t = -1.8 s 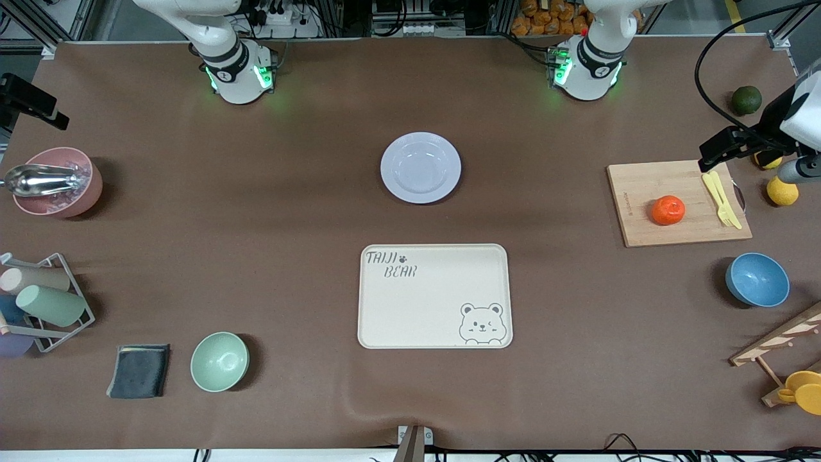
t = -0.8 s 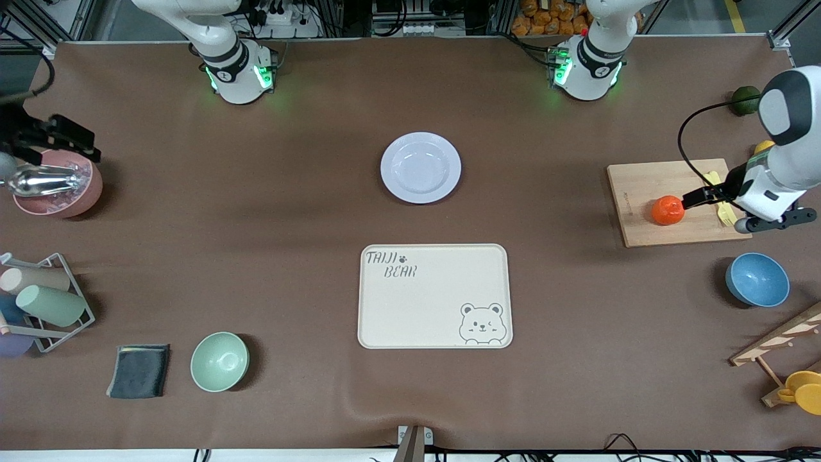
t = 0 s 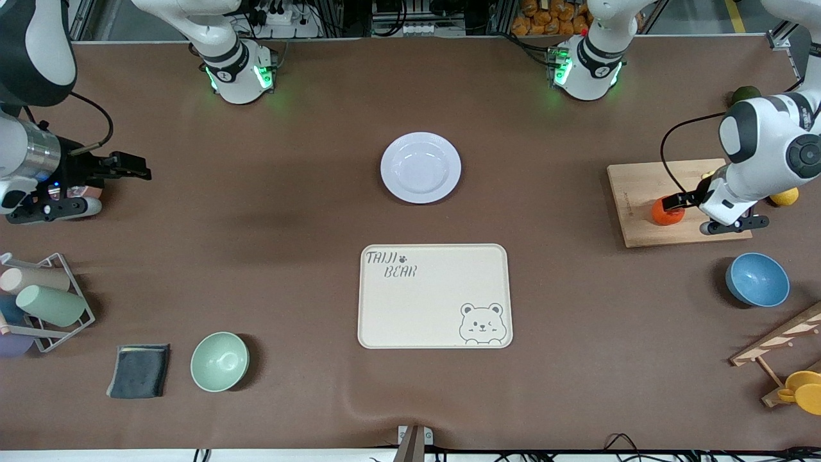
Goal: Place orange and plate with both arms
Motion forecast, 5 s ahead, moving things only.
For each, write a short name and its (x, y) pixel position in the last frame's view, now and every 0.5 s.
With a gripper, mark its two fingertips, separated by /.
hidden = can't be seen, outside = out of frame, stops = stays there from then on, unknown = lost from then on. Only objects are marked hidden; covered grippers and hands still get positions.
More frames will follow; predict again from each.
orange: (667, 210) (667, 210) (667, 210) (667, 210) hidden hidden hidden hidden hidden hidden (419, 169)
robot's left gripper: (667, 208)/(702, 203) (659, 209)/(692, 204) (653, 211)/(684, 206) (657, 215)/(680, 212) (627, 236)/(652, 235) (518, 215)/(545, 213) (425, 165)/(449, 159) (405, 157)/(426, 149) (410, 171)/(432, 164) (406, 196)/(437, 185) (467, 235)/(502, 217)
robot's right gripper: (105, 182)/(148, 175) (153, 181)/(191, 170) (219, 191)/(249, 179) (252, 192)/(276, 182) (286, 189)/(308, 177) (317, 195)/(340, 184) (333, 197)/(357, 184) (332, 192)/(358, 175) (336, 182)/(362, 170) (339, 181)/(362, 172) (353, 183)/(371, 177)

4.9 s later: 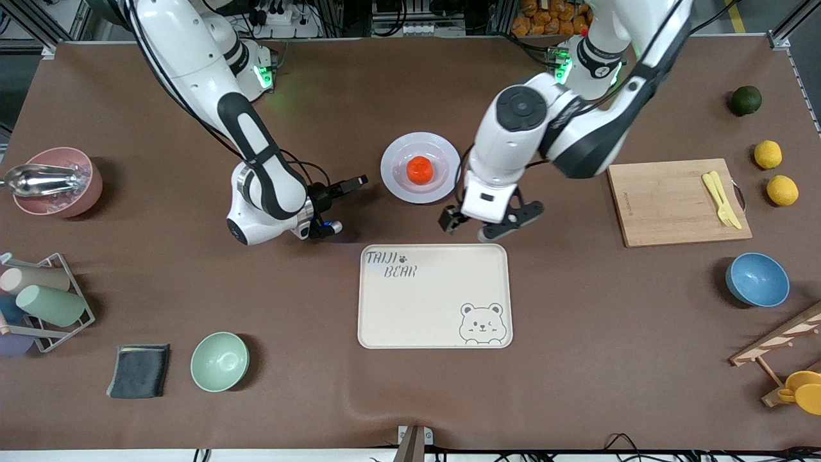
orange: (419, 169) (419, 169) (423, 171) (424, 179) (418, 211) (418, 264) (423, 305) (423, 311) stops
white plate: (421, 167) (421, 167) (424, 167) (424, 174) (420, 206) (420, 259) (424, 300) (424, 307) stops
robot's left gripper: (452, 230)/(486, 214) (517, 245)/(557, 227) (636, 203)/(683, 192) (690, 183)/(741, 178) (686, 172)/(736, 167) (687, 170)/(738, 165) (689, 165)/(741, 160) (689, 165)/(740, 160) (689, 164)/(741, 159) (694, 159)/(747, 155) (694, 157)/(748, 152)
robot's right gripper: (348, 184)/(366, 178) (375, 178)/(394, 172) (392, 168)/(401, 164) (399, 167)/(401, 166) (386, 201)/(388, 201) (396, 247)/(398, 248) (398, 283)/(403, 284) (344, 295)/(363, 299) (246, 288)/(279, 280) (107, 213)/(150, 207) (56, 155)/(101, 154)

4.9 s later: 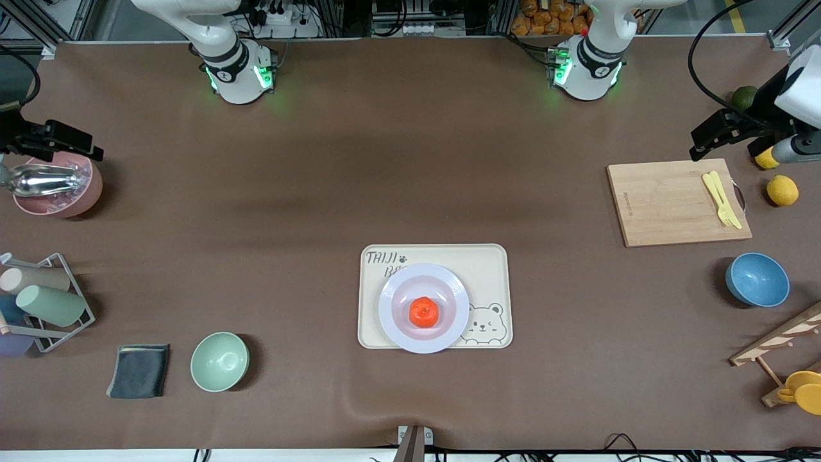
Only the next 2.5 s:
robot's right gripper: (55, 158)/(100, 157) (47, 143)/(95, 143) (32, 144)/(82, 145) (21, 147)/(71, 148) stops

